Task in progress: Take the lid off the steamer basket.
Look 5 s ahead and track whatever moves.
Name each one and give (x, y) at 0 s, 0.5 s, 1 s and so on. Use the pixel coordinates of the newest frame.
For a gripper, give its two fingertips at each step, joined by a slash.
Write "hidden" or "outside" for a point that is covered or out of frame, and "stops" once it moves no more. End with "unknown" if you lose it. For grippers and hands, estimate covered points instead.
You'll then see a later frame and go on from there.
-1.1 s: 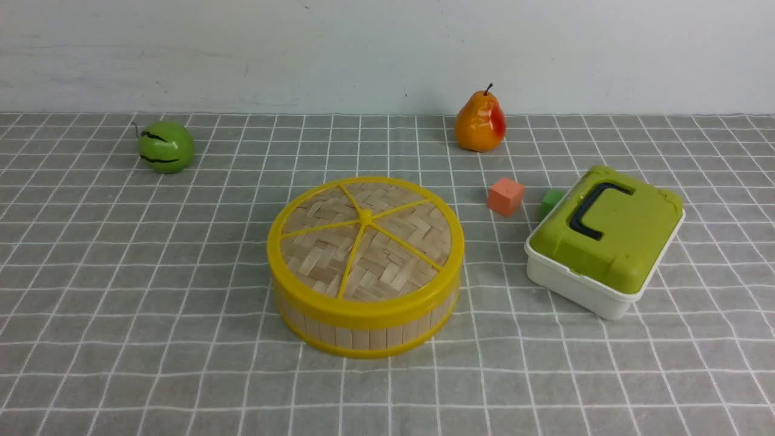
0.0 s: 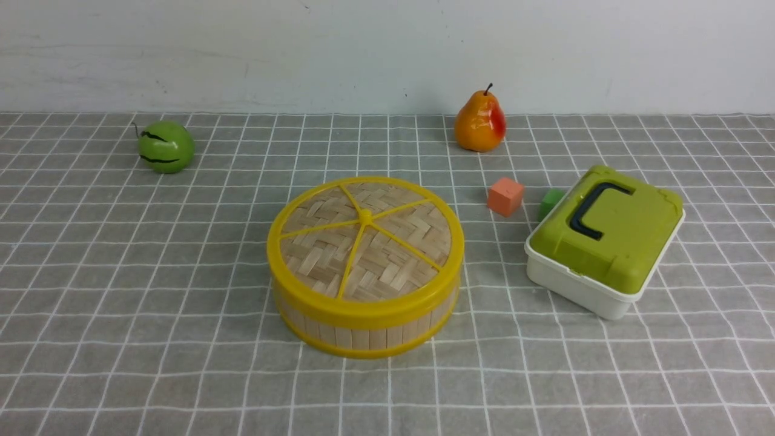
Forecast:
woven bamboo steamer lid with yellow rim: (366, 247) (366, 247) (366, 247) (366, 247) (366, 247) (366, 247) (366, 247) (366, 247) (362, 188) (252, 116) (113, 188)
robot's left gripper: outside outside outside outside (229, 47)/(231, 47) (330, 159)/(330, 159) (352, 202)/(377, 207) (353, 219)/(385, 230) (361, 213)/(371, 216) outside (106, 200)/(118, 199)

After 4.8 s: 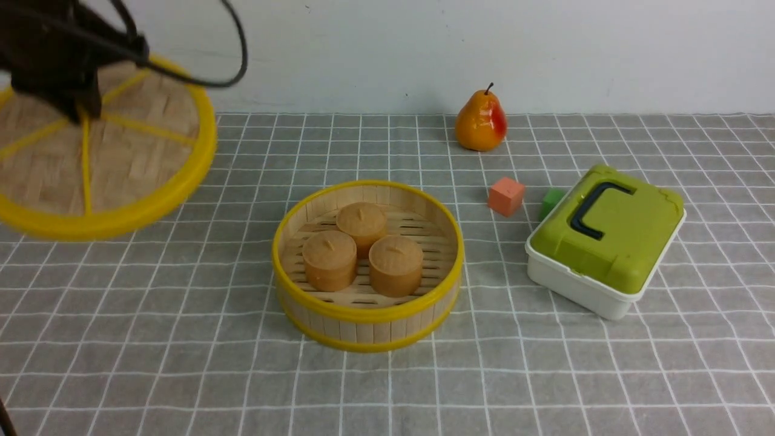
woven bamboo steamer lid with yellow rim: (93, 147) (154, 271) stops
robot's left gripper: (80, 102)/(94, 103) (142, 241)/(157, 239) (117, 103)/(141, 96) outside outside outside outside outside stops

